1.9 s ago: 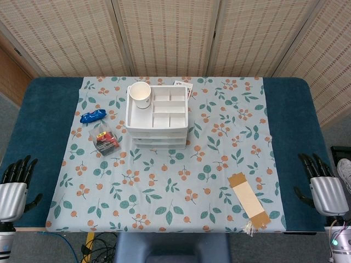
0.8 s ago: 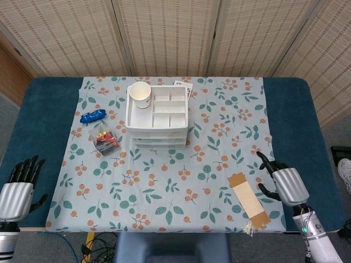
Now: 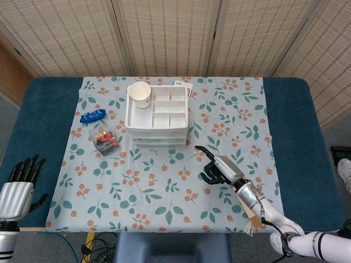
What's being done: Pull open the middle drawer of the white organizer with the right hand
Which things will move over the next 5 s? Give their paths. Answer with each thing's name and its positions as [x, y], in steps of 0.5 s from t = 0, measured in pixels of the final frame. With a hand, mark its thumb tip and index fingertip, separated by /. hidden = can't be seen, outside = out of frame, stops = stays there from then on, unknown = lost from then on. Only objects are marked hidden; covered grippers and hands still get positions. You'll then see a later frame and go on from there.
right hand: [201, 173]/[195, 146] [175, 165]/[170, 140] [159, 161]/[153, 138] [155, 159]/[149, 136] [153, 158]/[148, 135] [154, 158]/[147, 138] [155, 165]/[146, 145] [160, 174]/[150, 150] [168, 174]/[156, 150] [173, 170]/[163, 148] [177, 172]/[166, 152]

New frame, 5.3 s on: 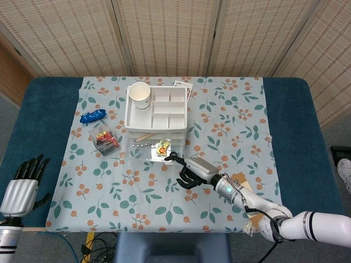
short wooden pencil: [146, 136] [148, 148] [150, 151] stops
left hand: [50, 194]/[49, 159] [51, 193]/[50, 159] [51, 194]/[49, 159] [49, 195]/[46, 160] [45, 196]/[42, 161] [43, 197]/[40, 161] stops
right hand: [177, 179]/[165, 159] [178, 184]/[165, 163] [175, 172]/[160, 150] [163, 159]/[148, 146] [155, 154]/[139, 142] [151, 153]/[139, 146] [150, 153]/[140, 148] [150, 153]/[142, 149] [150, 154]/[145, 151] [150, 155]/[146, 152] [151, 152]/[145, 148]

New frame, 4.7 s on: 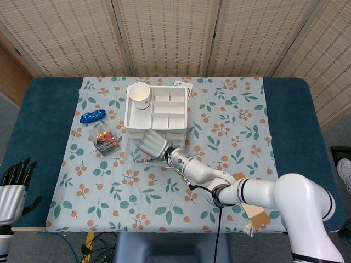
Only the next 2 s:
short wooden pencil: [150, 154] [150, 149] [175, 147] [192, 167] [196, 175]
left hand: [41, 197]/[37, 162] [42, 196]/[38, 161] [44, 195]/[41, 160] [50, 194]/[49, 159] [53, 194]/[52, 159]
right hand: [150, 155]/[146, 152] [152, 150]/[144, 146] [178, 149]/[172, 142] [195, 169]/[189, 163] [199, 176]/[193, 170]

